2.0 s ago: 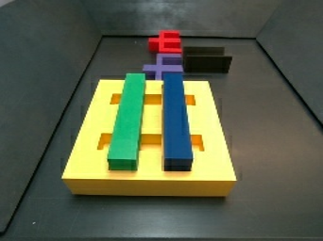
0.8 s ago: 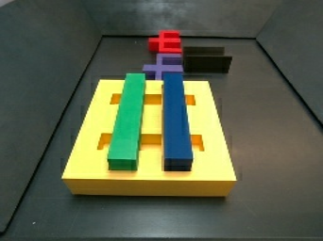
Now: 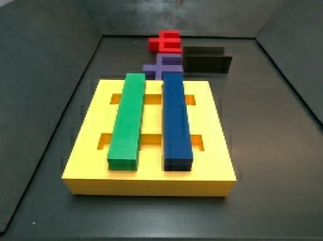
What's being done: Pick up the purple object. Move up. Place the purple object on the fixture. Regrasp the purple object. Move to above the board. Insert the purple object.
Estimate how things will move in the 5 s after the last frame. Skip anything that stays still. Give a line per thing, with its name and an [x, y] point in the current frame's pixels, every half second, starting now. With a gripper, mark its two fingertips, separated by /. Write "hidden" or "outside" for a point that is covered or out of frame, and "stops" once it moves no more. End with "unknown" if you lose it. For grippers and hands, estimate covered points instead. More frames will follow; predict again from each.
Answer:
robot gripper: [151, 0]/[179, 5] [152, 2]/[179, 9] [155, 10]/[175, 19] [157, 18]/[171, 28] [155, 30]/[163, 43] [152, 43]/[153, 59] [151, 49]/[149, 66] [150, 56]/[149, 72] [151, 64]/[149, 80] [152, 67]/[150, 83] [152, 69]/[151, 82]

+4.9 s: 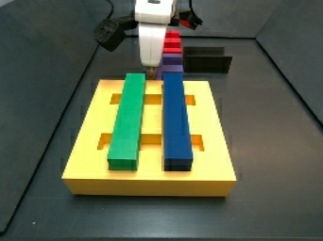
purple three-pronged block: [165, 70] [166, 70] [166, 70] [166, 70] [166, 67] [173, 57] [180, 47] [194, 39] [206, 34] [213, 32] [215, 31]
robot gripper: [152, 68]/[151, 83] [152, 71]/[152, 79] [152, 71]/[152, 79] [151, 71]/[151, 78] [151, 67]/[151, 75] [156, 54]/[157, 62] [161, 41]/[162, 48] [172, 32]/[176, 38] [182, 27]/[190, 32] [192, 29]/[204, 32] [199, 29]/[214, 32]

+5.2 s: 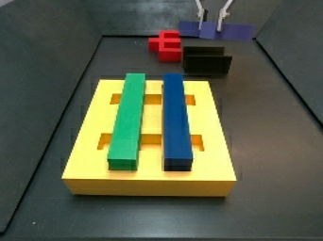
purple three-pronged block: [216, 31] [223, 29] [230, 28] [229, 29] [226, 32] [222, 32] [218, 40] [217, 41] [216, 42] [215, 43] [214, 45]
robot gripper: [201, 29]/[219, 31] [211, 28]/[230, 28] [221, 27]/[239, 25] [223, 28]/[240, 25] [221, 30]/[238, 27] [218, 28]/[235, 25] [216, 34]/[232, 30] [214, 34]/[230, 32] [213, 35]/[229, 33] [211, 36]/[227, 35] [210, 39]/[226, 38]

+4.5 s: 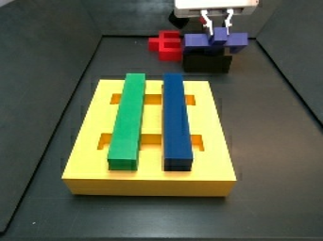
purple three-pronged block: [215, 43] [214, 45] [212, 48] [212, 50] stops
robot gripper: [211, 36]/[227, 35] [210, 39]/[226, 38] [209, 42]/[225, 41] [209, 44]/[224, 44] [210, 45]/[225, 45] [211, 42]/[231, 43] [211, 37]/[239, 38] [211, 31]/[246, 34] [214, 27]/[249, 31] [213, 23]/[248, 27] [210, 20]/[246, 23]

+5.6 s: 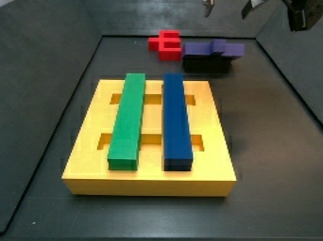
robot gripper: [206, 17]/[243, 19] [204, 15]/[241, 17] [202, 14]/[240, 16] [201, 19]/[238, 21] [200, 35]/[235, 37] [202, 47]/[236, 48] [206, 52]/[235, 52] [212, 52]/[229, 52] [211, 51]/[226, 51] [209, 50]/[224, 51] [209, 48]/[225, 48]

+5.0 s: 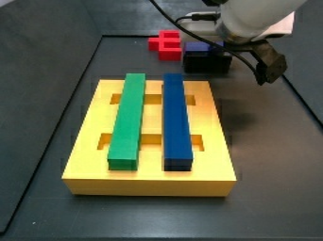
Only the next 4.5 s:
purple three-pronged block: [215, 48] [224, 13] hidden hidden hidden [164, 1] [171, 4] [170, 63] [160, 82] [152, 97]
robot gripper: [209, 48]/[225, 48] [221, 9]/[238, 10] outside outside outside outside outside [153, 48]/[188, 49] [143, 68]/[177, 68] [135, 85]/[168, 85]

